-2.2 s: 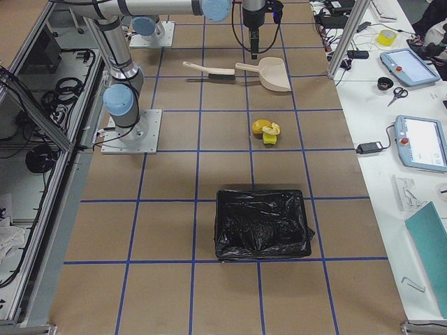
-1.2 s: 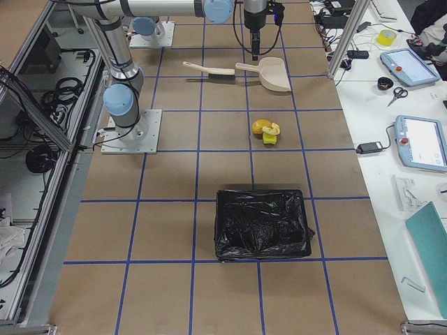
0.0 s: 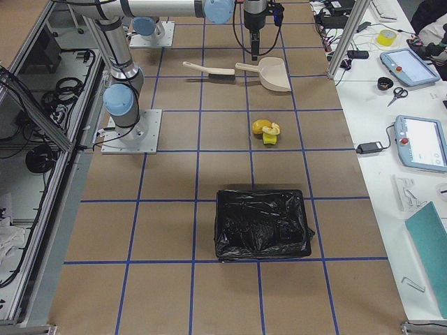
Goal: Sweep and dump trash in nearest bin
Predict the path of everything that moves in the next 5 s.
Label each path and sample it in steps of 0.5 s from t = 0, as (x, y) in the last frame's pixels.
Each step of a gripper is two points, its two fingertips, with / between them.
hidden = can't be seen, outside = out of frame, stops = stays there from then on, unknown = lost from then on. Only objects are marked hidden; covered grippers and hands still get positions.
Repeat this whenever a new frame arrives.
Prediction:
beige hand brush: (213, 72) (213, 72) (213, 72) (213, 72) (213, 72) (213, 72) (213, 72) (213, 72) (212, 70) (211, 68) (212, 63)
robot's left gripper: outside (228, 1)/(228, 9) (215, 17)/(214, 25) (204, 37)/(201, 46) (193, 46)/(190, 55) (192, 51)/(188, 61) (190, 58)/(187, 67) (190, 62)/(187, 70) (189, 66)/(188, 69) (189, 63)/(188, 66) (186, 57)/(186, 60)
robot's right gripper: (254, 46)/(255, 61) (257, 46)/(259, 59) (261, 46)/(263, 60) (253, 53)/(256, 64) (249, 59)/(253, 70) (245, 66)/(249, 76) (245, 65)/(249, 74) (244, 67)/(247, 76) (244, 67)/(246, 75) (245, 68)/(246, 72) (246, 67)/(247, 71)

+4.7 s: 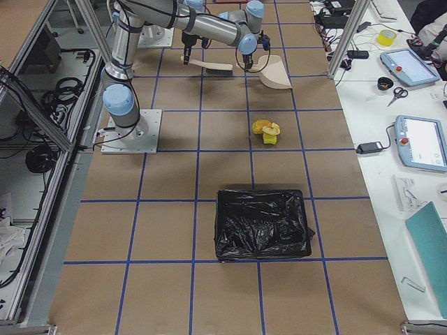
beige hand brush: (211, 67) (212, 60) (213, 53) hidden hidden hidden (272, 79) (272, 86) (272, 98) (270, 106) (266, 112)
beige dustpan: (271, 71) (279, 69) (286, 67) (285, 82) (282, 101) (276, 121) (269, 142) (266, 151) (266, 156) stops
robot's left gripper: (187, 60)/(186, 63) (186, 55)/(186, 58) (189, 48)/(190, 51) (211, 37)/(212, 40) (229, 41)/(230, 44) (239, 55)/(240, 58) (245, 69)/(246, 72) (246, 86)/(247, 89) (246, 98)/(247, 101) (242, 104)/(243, 107) (239, 105)/(241, 109)
robot's right gripper: (245, 68)/(246, 72) (249, 65)/(250, 69) (258, 67)/(260, 71) (260, 81)/(264, 85) (255, 103)/(261, 107) (253, 129)/(261, 132) (252, 161)/(260, 164) (256, 175)/(264, 177) (259, 180)/(267, 182) (257, 176)/(265, 177) (256, 175)/(264, 176)

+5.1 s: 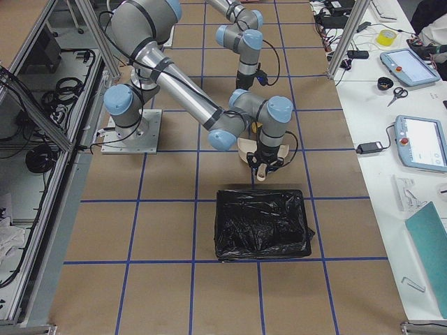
beige hand brush: (265, 114) (265, 117) (264, 121) (263, 124) (260, 124) (257, 124) (266, 119) (281, 114) (283, 117) (284, 120) (275, 124)
orange potato-like lump: (261, 126) (259, 129) (257, 132) (256, 135) (253, 137) (250, 139) stops
robot's left gripper: (239, 106)/(241, 109) (240, 111)/(242, 114) (239, 117)/(240, 120) (235, 124)/(237, 127) (230, 130)/(231, 133) (227, 128)/(229, 131) (238, 119)/(240, 122) (255, 112)/(255, 115) (256, 116)/(256, 119) (254, 118)/(254, 121) (243, 126)/(243, 129)

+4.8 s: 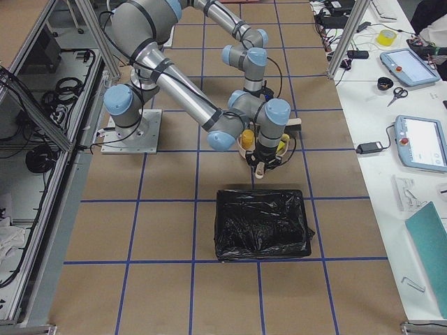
beige hand brush: (278, 123) (270, 127) (263, 129) (274, 106) (281, 84) (268, 67) (245, 61) (233, 62) (228, 64) (223, 66) (221, 67)
beige dustpan: (263, 148) (263, 148) (263, 148) (265, 144) (269, 140) (277, 132) (283, 129) (277, 143) (266, 164) (254, 185) (250, 199)
orange potato-like lump: (247, 139) (247, 140) (247, 140) (250, 136) (252, 133) hidden hidden hidden hidden (226, 181) (225, 188)
yellow sponge piece: (278, 145) (277, 146) (276, 147) (279, 144) (281, 141) (287, 134) (291, 132) (286, 146) (276, 167) (266, 187) (263, 201)
pale curved peel piece: (281, 138) (280, 141) (279, 143) (280, 139) (281, 136) hidden hidden hidden hidden (267, 186) (267, 192)
robot's left gripper: (247, 123)/(248, 126) (235, 131)/(236, 134) (231, 129)/(231, 132) (240, 111)/(241, 114) (255, 79)/(256, 81) (240, 58)/(241, 61) (218, 50)/(217, 53) (205, 50)/(204, 53) (201, 53)/(200, 56) (199, 56)/(198, 59) (197, 56)/(196, 59)
robot's right gripper: (255, 172)/(263, 173) (255, 172)/(263, 173) (255, 171)/(263, 173) (258, 167)/(266, 169) (256, 163)/(264, 165) (261, 155)/(270, 158) (265, 154)/(274, 157) (262, 164)/(271, 167) (253, 186)/(263, 189) (239, 213)/(250, 216) (237, 236)/(249, 237)

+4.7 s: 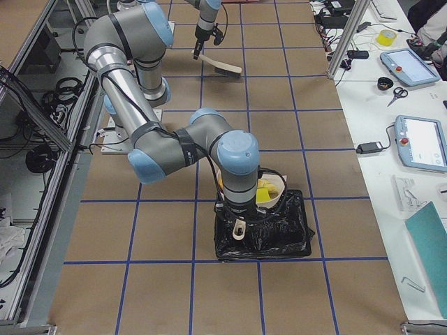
beige dustpan: (250, 193) (250, 202) (250, 213) (249, 230) (252, 233) (255, 237) (263, 225) (276, 195) (289, 165) (301, 134) (309, 100)
orange potato-like lump: (226, 181) (225, 192) (224, 202) (224, 213) (226, 216) (228, 217) (230, 215) (230, 213) stops
yellow sponge piece: (262, 195) (263, 204) (264, 212) (260, 224) hidden hidden hidden hidden hidden (247, 235) (247, 235)
pale curved peel piece: (267, 186) (268, 196) (268, 205) (263, 220) (265, 224) hidden hidden hidden hidden (249, 218) (249, 218)
robot's left gripper: (197, 55)/(196, 58) (196, 57)/(195, 60) (195, 58)/(195, 61) (195, 58)/(194, 62) (197, 56)/(195, 62) (210, 45)/(208, 55) (235, 16)/(238, 25) (242, 4)/(244, 13) outside/(243, 1) outside outside
robot's right gripper: (236, 225)/(247, 227) (240, 241)/(251, 242) (242, 257)/(254, 257) (240, 266)/(252, 267) (243, 269)/(256, 270) (249, 267)/(262, 268) (247, 269)/(260, 270) (249, 256)/(263, 257) (267, 201)/(279, 204) (283, 149)/(292, 152) (282, 110)/(288, 114)

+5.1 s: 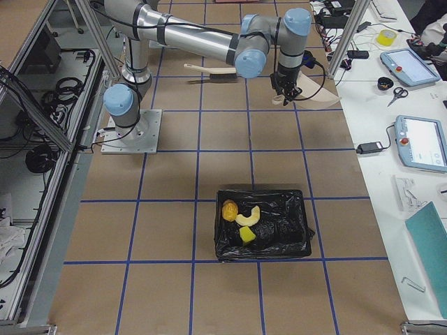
beige dustpan: (311, 93) (296, 78) (285, 68) (279, 69) (274, 70) (270, 71) stops
robot's right gripper: (280, 103)/(286, 107) (266, 76)/(269, 81) (255, 61)/(256, 66) (247, 62)/(248, 66) (243, 65)/(244, 69) (245, 66)/(246, 70) (245, 67)/(246, 71) (245, 66)/(246, 70) (245, 64)/(247, 71) (247, 59)/(249, 69) (257, 57)/(260, 69)

